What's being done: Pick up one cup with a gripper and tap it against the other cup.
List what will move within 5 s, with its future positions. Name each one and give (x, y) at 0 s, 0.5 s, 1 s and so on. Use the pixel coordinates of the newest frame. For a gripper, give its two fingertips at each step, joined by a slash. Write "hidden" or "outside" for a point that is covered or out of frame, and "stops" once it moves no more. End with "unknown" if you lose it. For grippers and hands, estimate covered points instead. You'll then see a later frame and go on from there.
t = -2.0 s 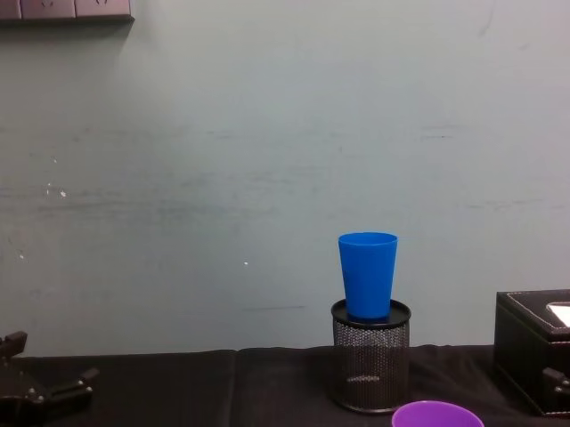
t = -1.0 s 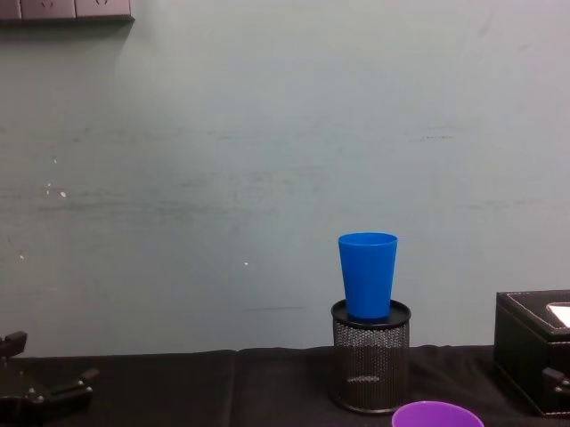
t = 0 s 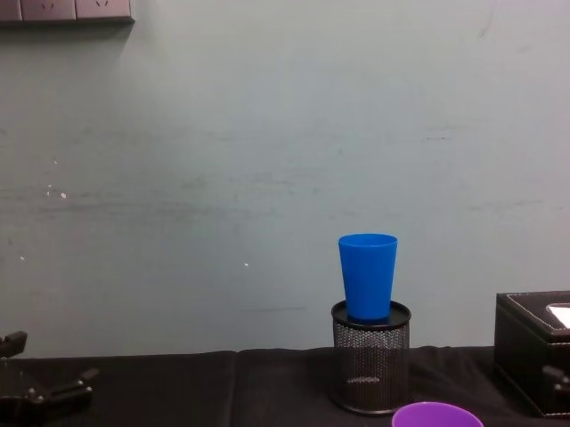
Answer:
purple plastic cup: (437, 420) (437, 420) (437, 420) (437, 420) (437, 420) (437, 420) (437, 420) (437, 420) (439, 408) (446, 350) (444, 305)
robot's right gripper: (549, 375)/outside outside outside outside outside/(477, 423) outside/(452, 412) outside/(442, 413) outside/(438, 415) outside/(435, 412) (402, 334)/(445, 309) (396, 281)/(439, 261)

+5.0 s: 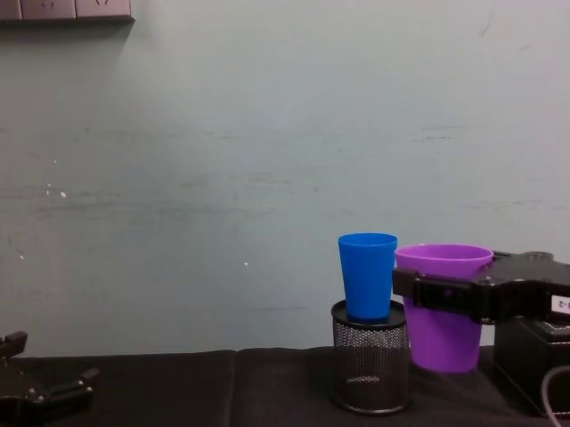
purple plastic cup: (444, 305) (442, 302) (442, 302) (442, 302) (442, 302) (442, 302) (442, 302) (442, 302) (439, 302) (428, 300) (401, 298)
robot's right gripper: (396, 281)/(439, 261) (394, 278)/(437, 259) (395, 278)/(437, 259) (395, 278)/(437, 259) (395, 278)/(437, 259) (395, 278)/(437, 259) (395, 278)/(437, 259) (395, 278)/(437, 259) (395, 278)/(437, 259) (391, 277)/(433, 258) (358, 275)/(399, 259)

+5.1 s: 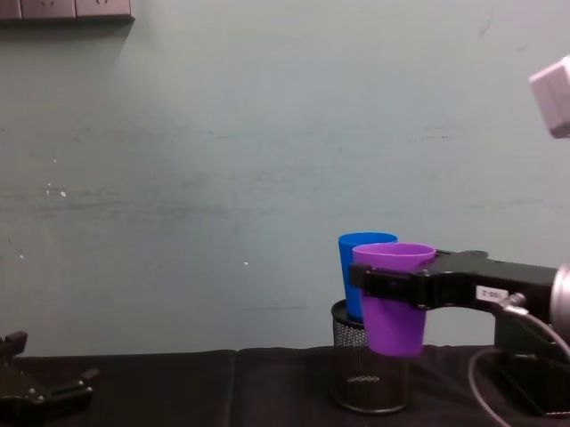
purple plastic cup: (394, 297) (378, 297) (370, 292) (373, 288) (375, 285) (372, 282) (369, 279) stops
robot's right gripper: (353, 275)/(395, 259) (339, 278)/(380, 263) (334, 272)/(374, 259) (336, 266)/(376, 254) (338, 265)/(378, 253) (336, 263)/(376, 252) (329, 258)/(369, 247) stops

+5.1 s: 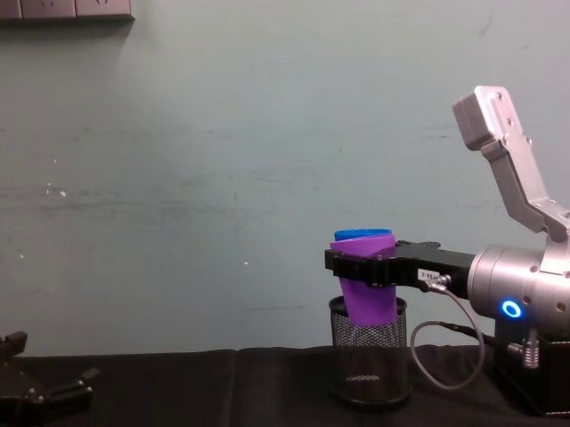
purple plastic cup: (367, 278) (367, 278) (367, 278) (367, 278) (367, 278) (367, 278) (367, 278) (367, 278) (367, 280) (376, 287) (400, 309)
robot's right gripper: (329, 259)/(369, 248) (329, 259)/(369, 248) (329, 259)/(369, 248) (329, 259)/(369, 248) (329, 259)/(369, 248) (329, 259)/(369, 248) (329, 259)/(369, 248) (329, 259)/(369, 248) (329, 261)/(369, 250) (331, 268)/(372, 255) (354, 264)/(396, 252)

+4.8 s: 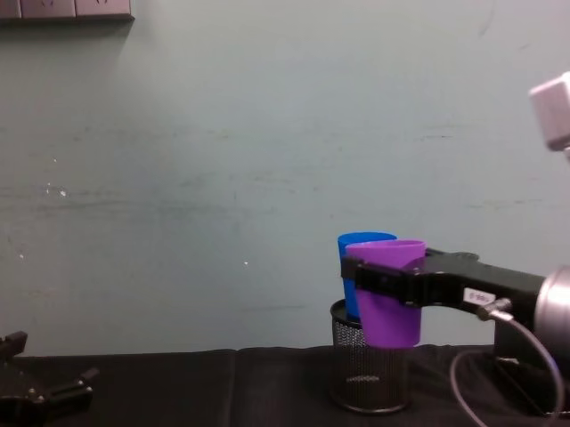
purple plastic cup: (388, 292) (417, 334) (424, 393) (421, 409) (417, 414) (415, 417) (414, 417) (416, 418) (419, 418) (424, 419) (424, 419)
robot's right gripper: (345, 267)/(386, 254) (368, 303)/(410, 288) (379, 377)/(420, 354) (373, 411)/(415, 382) outside/(413, 400) outside/(413, 408) outside/(417, 405) outside/(420, 404) (367, 422)/(425, 383) (377, 370)/(437, 340) (413, 334)/(477, 314)

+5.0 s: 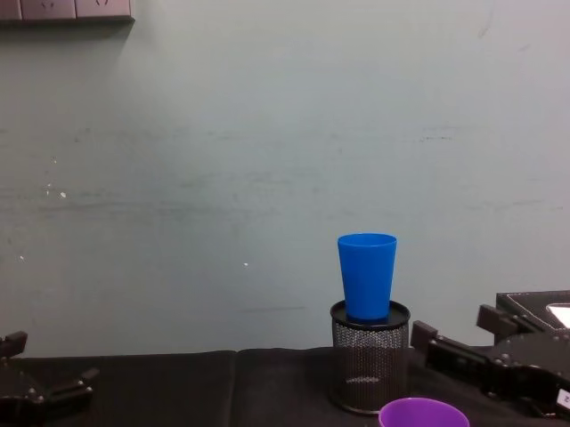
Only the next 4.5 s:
robot's right gripper: (413, 334)/(477, 314) (454, 338)/(526, 325) (475, 373)/(550, 360) stops

